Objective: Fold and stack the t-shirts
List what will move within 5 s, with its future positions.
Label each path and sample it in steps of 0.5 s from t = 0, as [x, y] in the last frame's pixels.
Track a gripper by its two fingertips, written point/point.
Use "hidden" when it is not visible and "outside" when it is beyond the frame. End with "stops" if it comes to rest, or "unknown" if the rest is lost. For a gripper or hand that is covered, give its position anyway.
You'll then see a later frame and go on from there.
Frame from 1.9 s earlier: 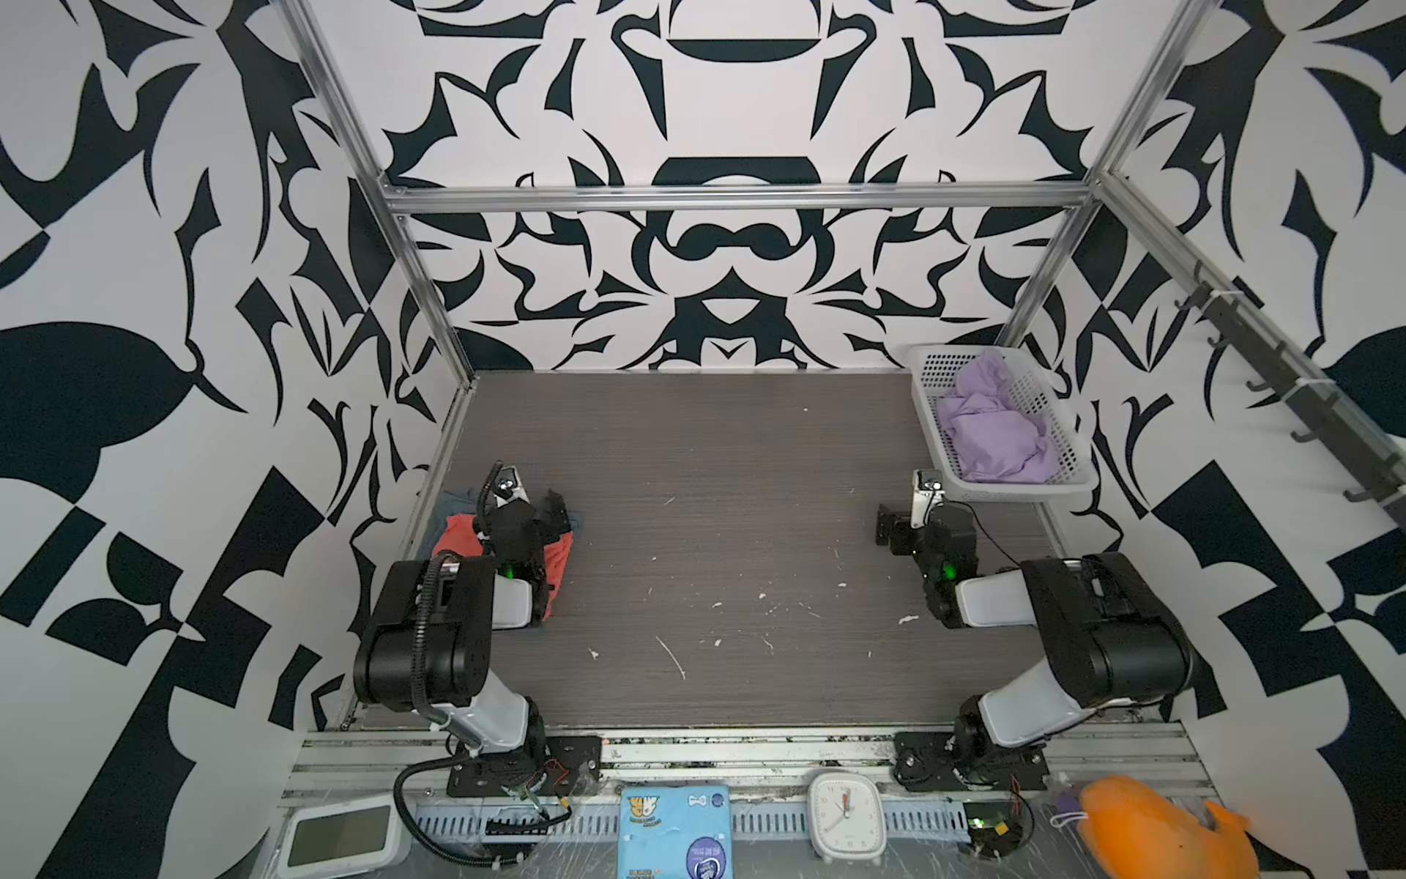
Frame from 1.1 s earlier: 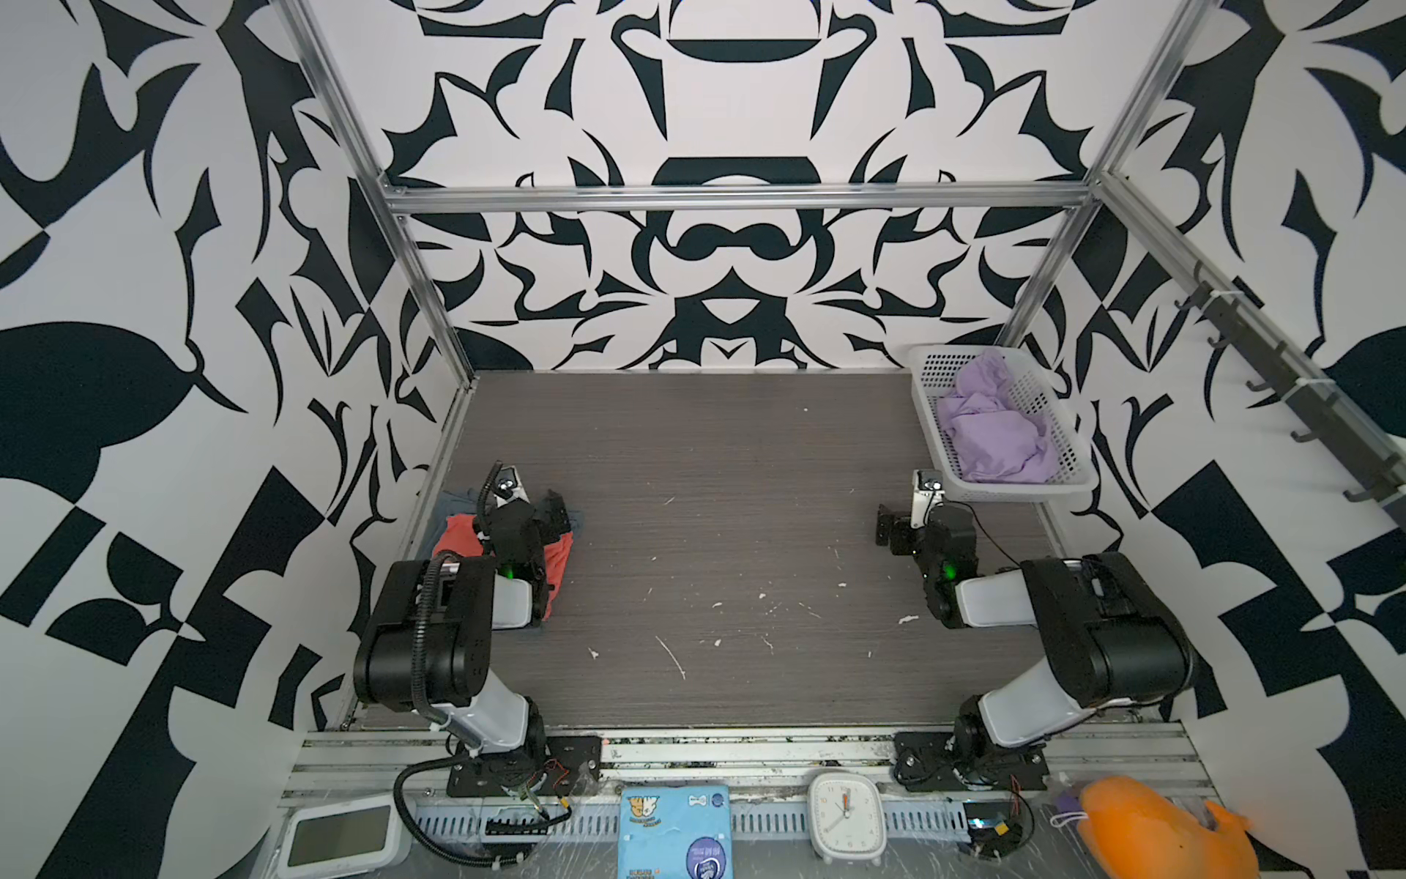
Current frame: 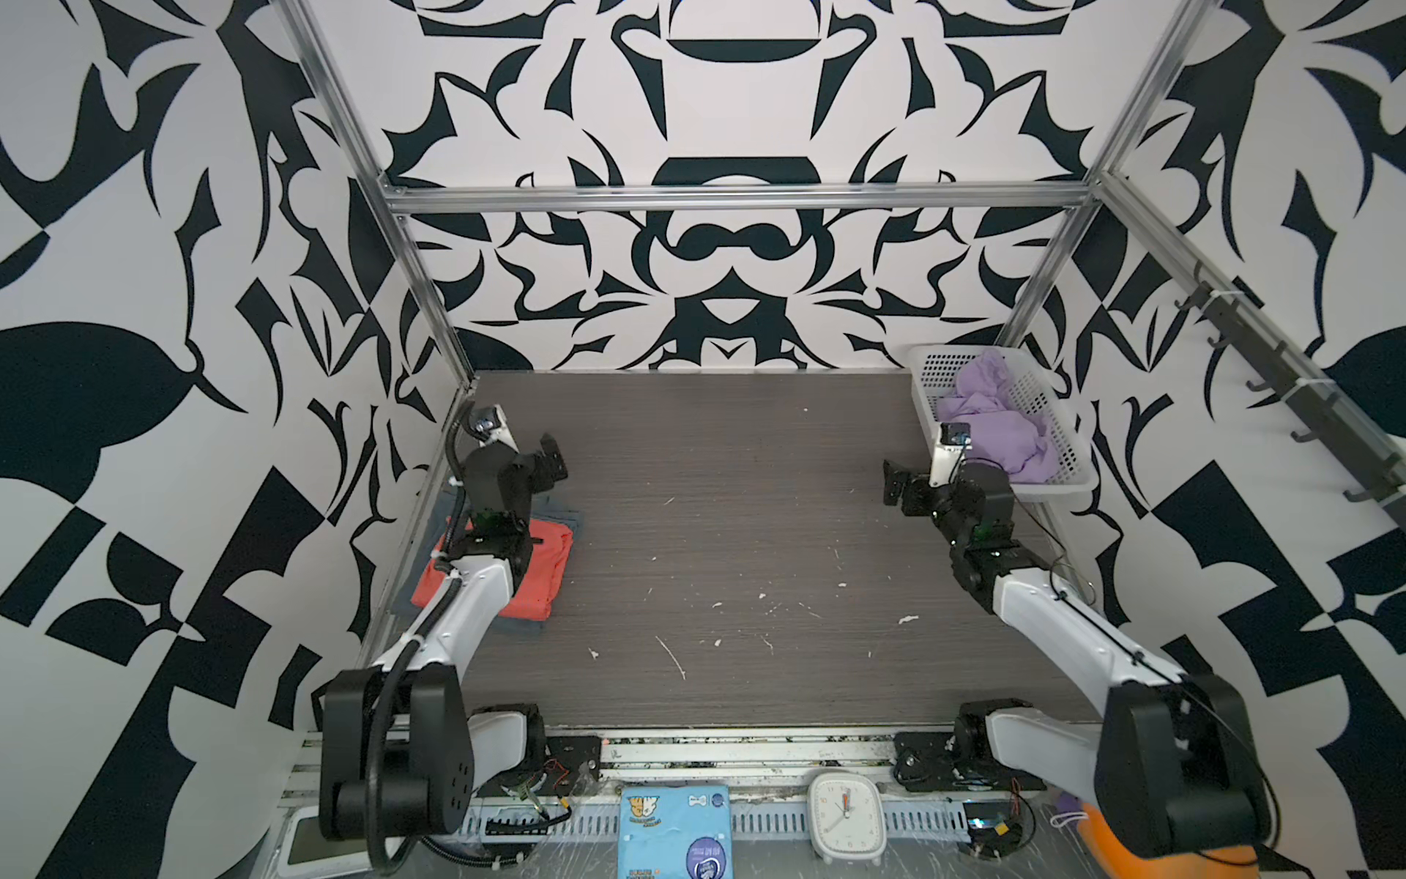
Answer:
purple t-shirt: [995, 424] [995, 424] [995, 424] [995, 424] [995, 424] [995, 424] [992, 420] [977, 412] [924, 400] [877, 392] [856, 340]
robot's left gripper: [492, 451]/[550, 435] [656, 480]/[698, 457] [693, 490]/[730, 468] [726, 434]/[769, 424] [770, 434]/[816, 434] [799, 455]/[843, 462] [819, 457]/[863, 469] [817, 455]/[863, 470] [769, 433]/[821, 453] [704, 424]/[763, 444] [706, 433]/[764, 452]
robot's right gripper: [885, 462]/[941, 462] [798, 501]/[839, 506] [795, 501]/[835, 514] [934, 416]/[979, 437] [954, 422]/[1002, 436] [960, 429]/[987, 434] [984, 420]/[984, 420] [999, 336]/[1000, 336] [922, 252]/[922, 252] [898, 219]/[899, 219] [893, 106]/[894, 106]

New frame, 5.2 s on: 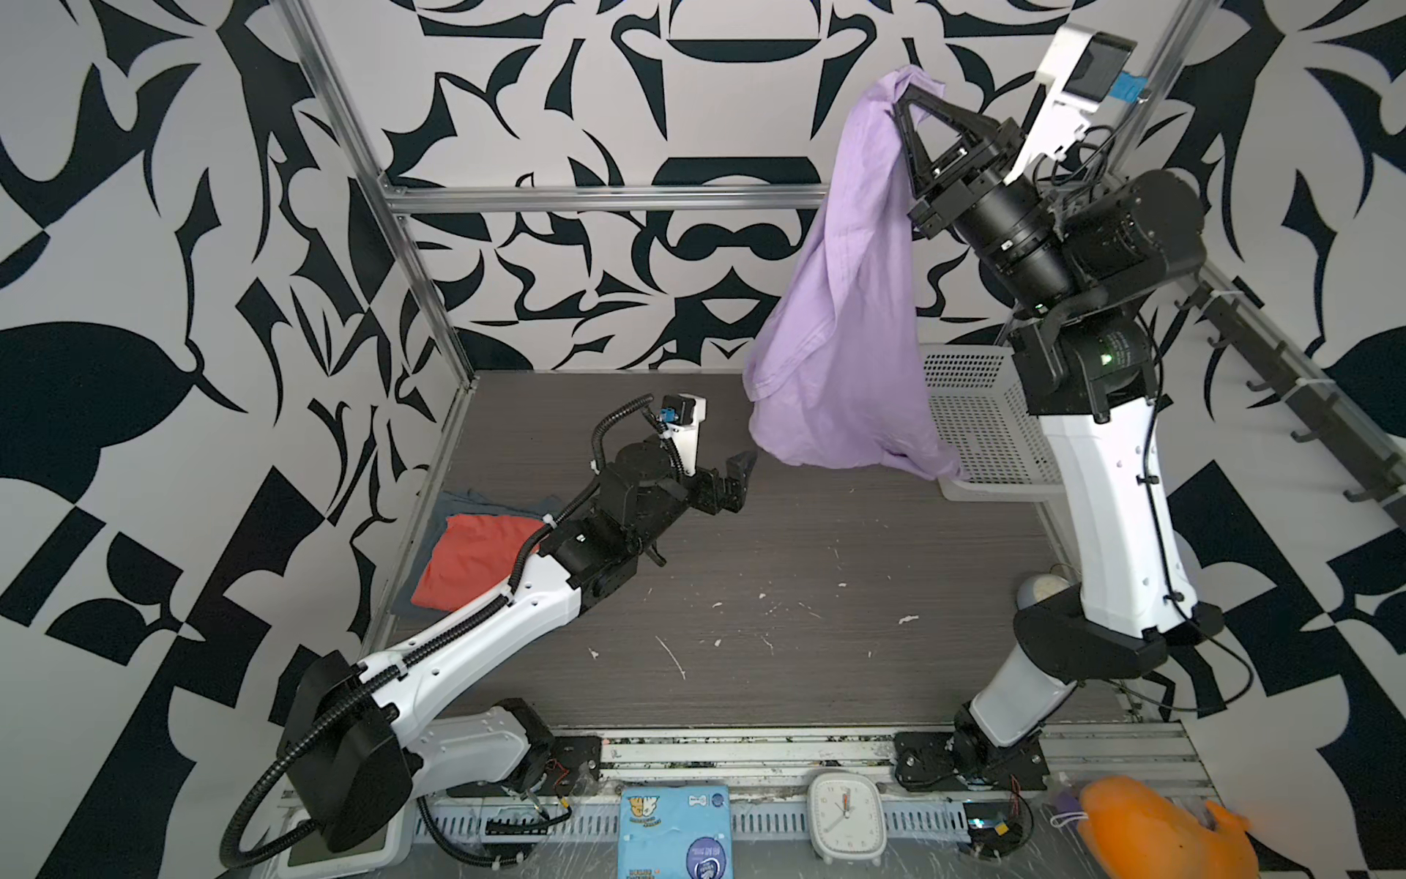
purple t-shirt: [848, 319] [818, 354] [800, 382] [751, 376] [752, 471] [792, 535] [794, 541] [788, 546] [787, 547] [787, 547] [771, 533]
robot's left gripper: [697, 434]/[755, 452] [753, 437]/[795, 454] [764, 432]/[765, 432] [679, 396]/[681, 396] [723, 453]/[744, 459] [681, 491]/[721, 494] [698, 528]/[724, 523] [719, 528]/[738, 522] [736, 513]/[737, 512] [735, 509]/[736, 509] [685, 454]/[686, 453]
robot's right gripper: [891, 94]/[892, 94] [864, 95]/[864, 95] [826, 148]/[827, 147] [873, 174]/[873, 174] [899, 371]/[899, 371] [949, 448]/[973, 457] [972, 444]/[1010, 461] [826, 475]/[856, 480] [783, 501]/[809, 507] [779, 513]/[785, 514] [848, 458]/[849, 458]

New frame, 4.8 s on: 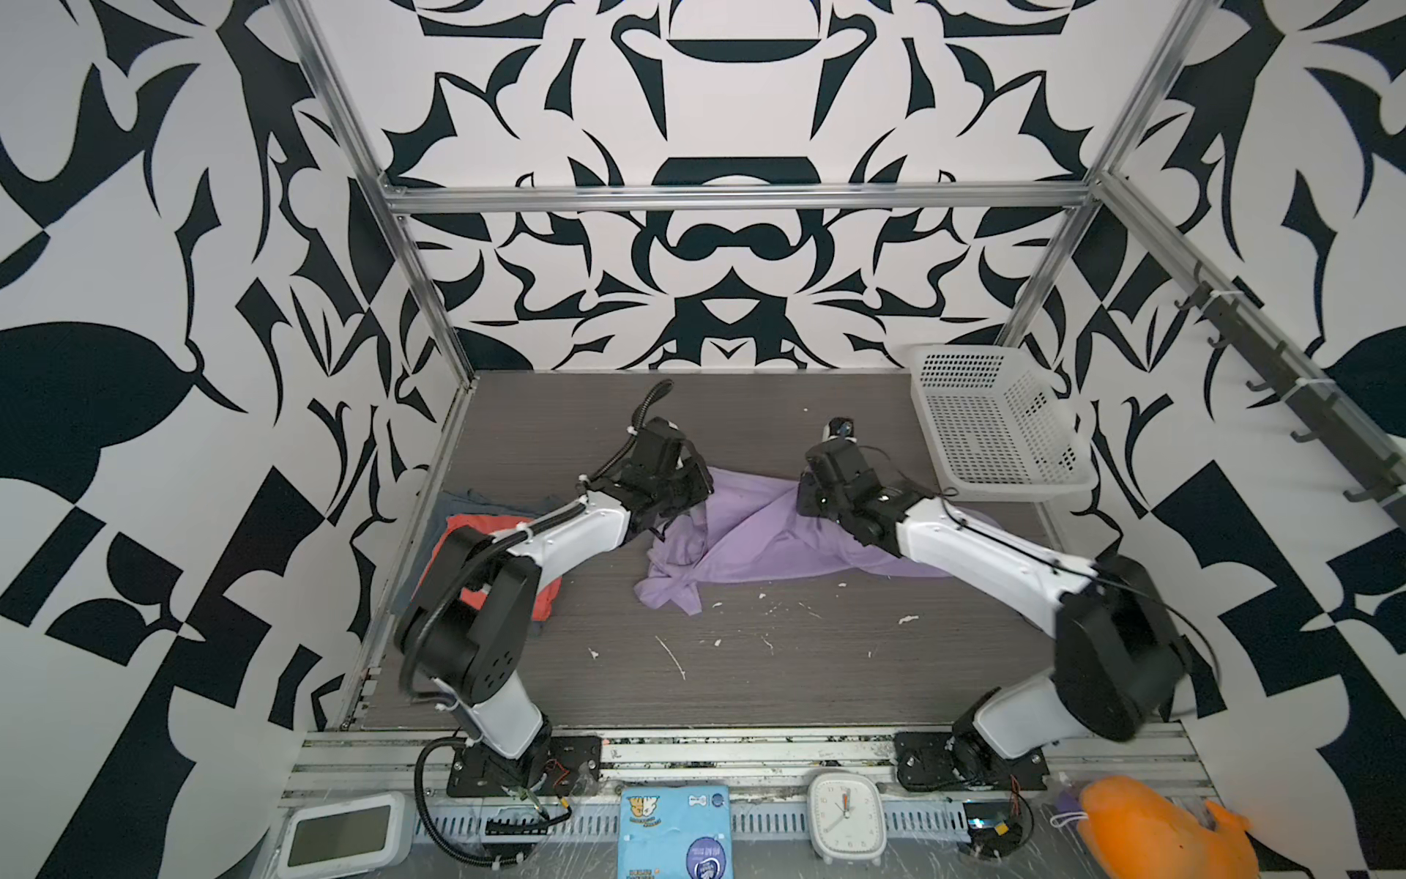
purple t-shirt: [778, 536] [757, 526] [758, 533] [757, 541] [756, 545] [759, 540] [753, 518] [751, 541] stops
robot's left gripper: [710, 480]/[710, 479] [630, 422]/[632, 422] [617, 438]/[618, 437] [617, 448]/[618, 448] [617, 456]/[618, 456] [618, 454]/[619, 453] [601, 437]/[602, 436] [583, 438]/[584, 437] [586, 451]/[588, 450] stops
robot's right gripper: [817, 484]/[817, 484] [875, 513]/[876, 513] [902, 552]/[943, 555] [834, 488]/[868, 492] [790, 505]/[821, 507] [815, 501]/[816, 501] [940, 446]/[940, 446] [950, 528]/[995, 542] [854, 498]/[889, 505] [822, 491]/[852, 489] [823, 498]/[850, 493]

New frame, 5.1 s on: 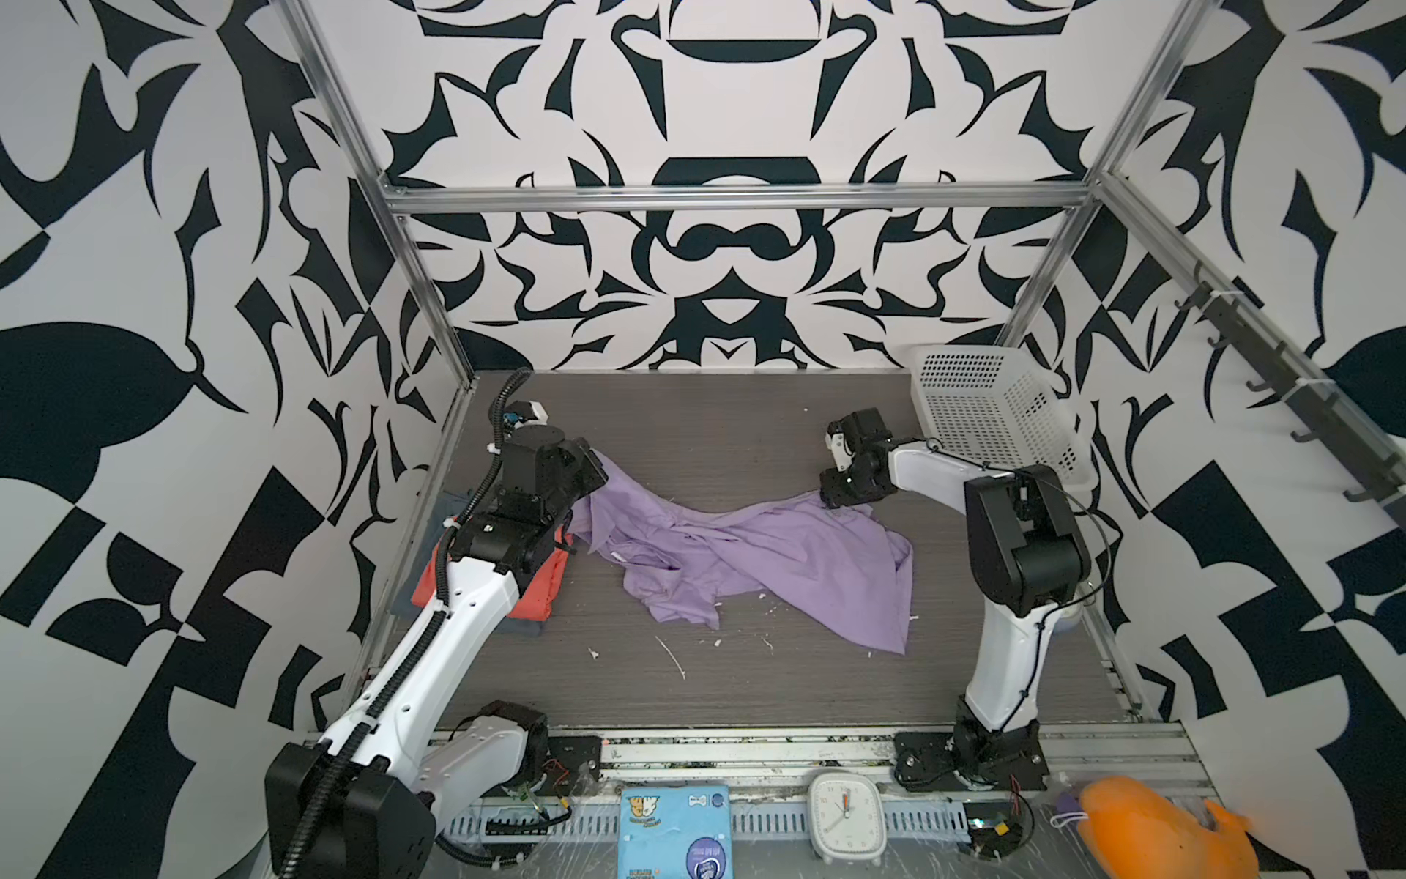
purple t-shirt: [751, 552] [751, 541] [760, 488] [756, 523] [758, 553] stops
robot's left gripper: [585, 451]/[586, 450] [587, 450]/[588, 449] [577, 406]/[578, 405] [585, 438]/[586, 437] [617, 466]/[618, 465] [623, 516]/[624, 515] [582, 507]/[611, 491] [576, 586]/[607, 563] [593, 598]/[617, 573] [608, 572]/[611, 568] [598, 497]/[599, 496]
robot's right gripper: [823, 497]/[848, 493] [854, 465]/[854, 465] [944, 391]/[945, 391] [924, 459]/[925, 459] [926, 471]/[927, 470] [890, 526]/[890, 526] [887, 530]/[887, 530] [885, 526]/[886, 526] [886, 522]/[887, 522] [888, 523]/[888, 523] [899, 507]/[899, 507]

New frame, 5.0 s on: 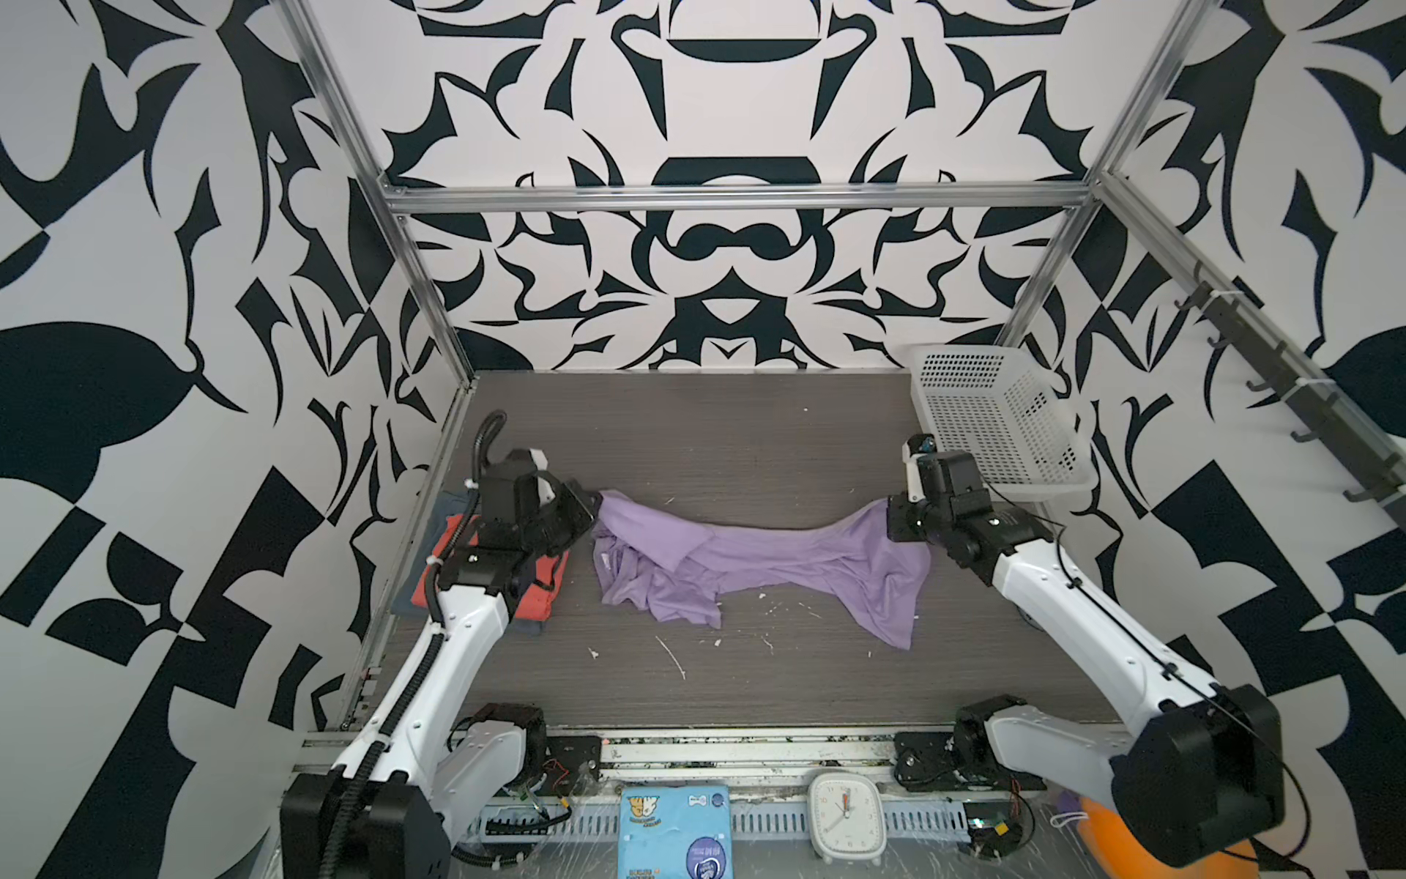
purple t-shirt: [760, 563] [754, 551] [747, 539] [750, 545] [753, 552] [753, 552] [747, 546] [732, 532] [716, 519] [724, 495] [731, 471]
robot's left gripper: [598, 497]/[599, 496] [558, 314]/[560, 313] [557, 403]/[559, 402] [550, 476]/[551, 474] [557, 475]/[559, 474] [564, 472]/[566, 471] [565, 473]/[567, 472] [565, 478]/[566, 477] [556, 450]/[558, 449] [518, 308]/[520, 307] [424, 233]/[428, 234]
robot's right gripper: [899, 507]/[899, 507] [934, 363]/[935, 363] [907, 475]/[908, 475] [893, 501]/[917, 503] [867, 586]/[888, 597] [861, 651]/[889, 667] [854, 652]/[883, 669] [850, 650]/[850, 650] [893, 524]/[894, 524] [931, 352]/[932, 352] [1098, 241]/[1099, 241]

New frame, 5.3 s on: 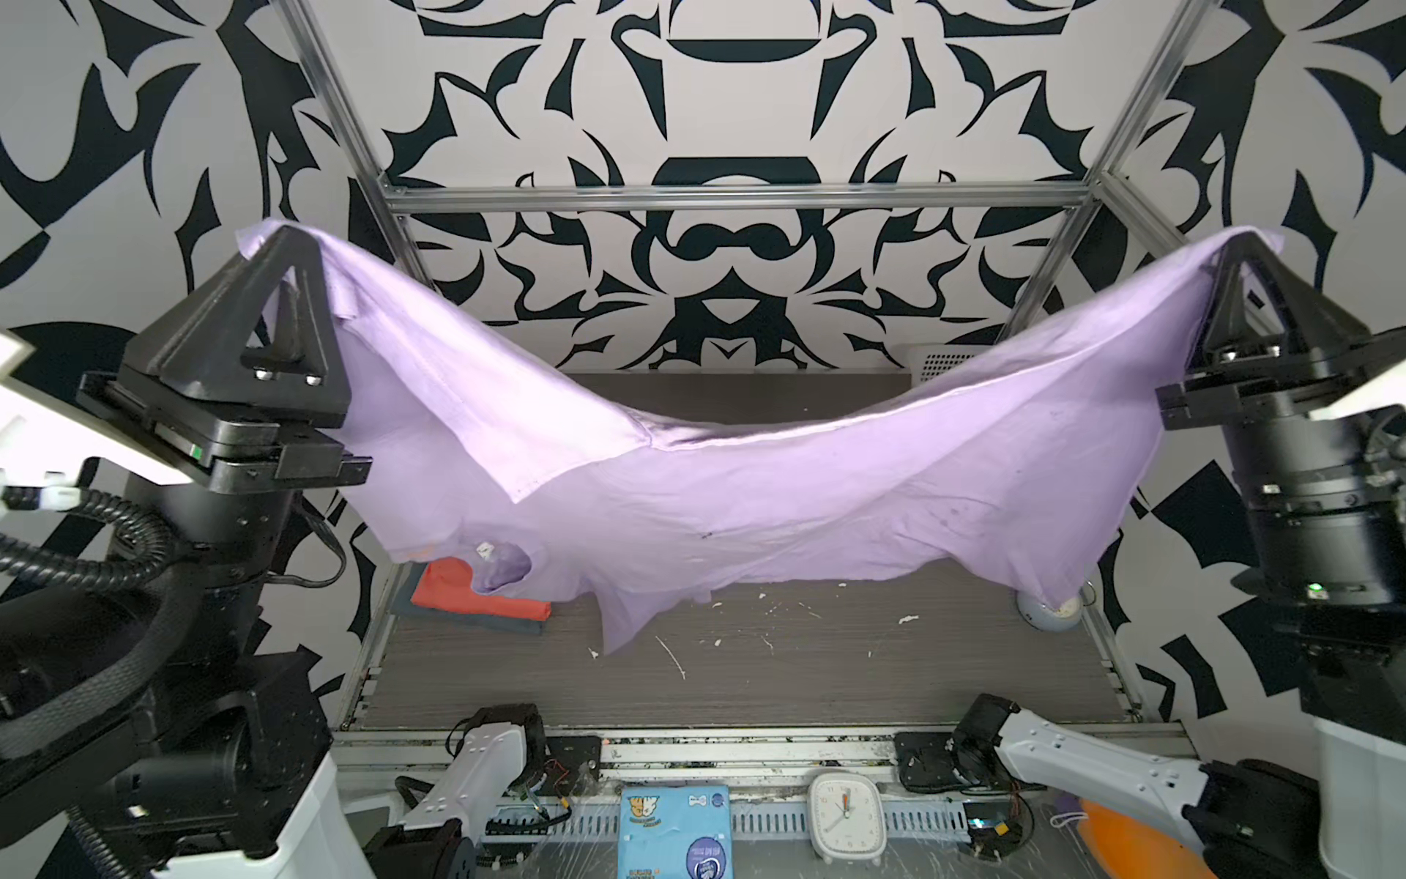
purple t-shirt: [736, 457] [716, 478] [725, 502] [733, 506] [737, 505] [739, 512] [736, 536] stops
robot's left gripper: [321, 218]/[327, 220] [485, 204]/[488, 204] [575, 310]/[576, 308] [594, 333]/[595, 332] [600, 326]/[601, 325] [595, 347]/[595, 345] [593, 453]/[594, 451] [588, 487]/[589, 485] [577, 487]/[587, 471] [612, 434]/[629, 422] [627, 450]/[640, 440]
robot's right gripper: [1191, 233]/[1192, 233] [972, 294]/[973, 294] [898, 374]/[898, 374] [881, 387]/[881, 387] [892, 391]/[892, 391] [899, 385]/[899, 385] [902, 467]/[902, 467] [902, 475]/[903, 475] [903, 464]/[922, 468] [871, 410]/[886, 415] [849, 439]/[860, 442]

